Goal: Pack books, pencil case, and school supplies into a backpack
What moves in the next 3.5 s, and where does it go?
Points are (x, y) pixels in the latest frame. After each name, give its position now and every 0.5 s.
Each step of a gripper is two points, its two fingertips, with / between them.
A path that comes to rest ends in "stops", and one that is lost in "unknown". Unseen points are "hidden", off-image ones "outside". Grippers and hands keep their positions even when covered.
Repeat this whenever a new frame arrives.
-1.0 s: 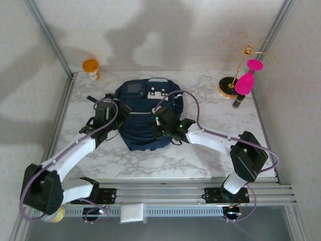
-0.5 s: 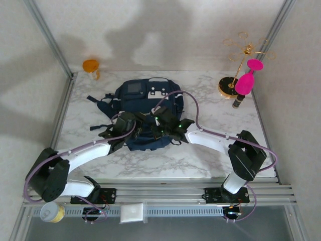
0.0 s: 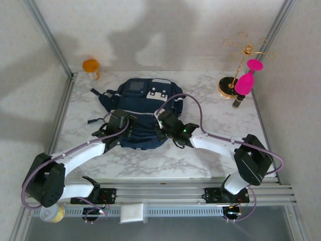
left gripper: (135, 120)/(128, 137) (137, 120)/(128, 137) (138, 119)/(128, 137) (133, 118)/(126, 136) (138, 118)/(131, 135) (127, 120)/(127, 129) (100, 123)/(115, 120) (83, 125)/(107, 115)
right gripper: (157, 135)/(155, 126) (158, 133)/(156, 125) (159, 131)/(156, 124) (165, 128)/(162, 121) (168, 125)/(165, 118) (181, 124)/(186, 120) (203, 122)/(221, 124) (216, 120)/(242, 126)

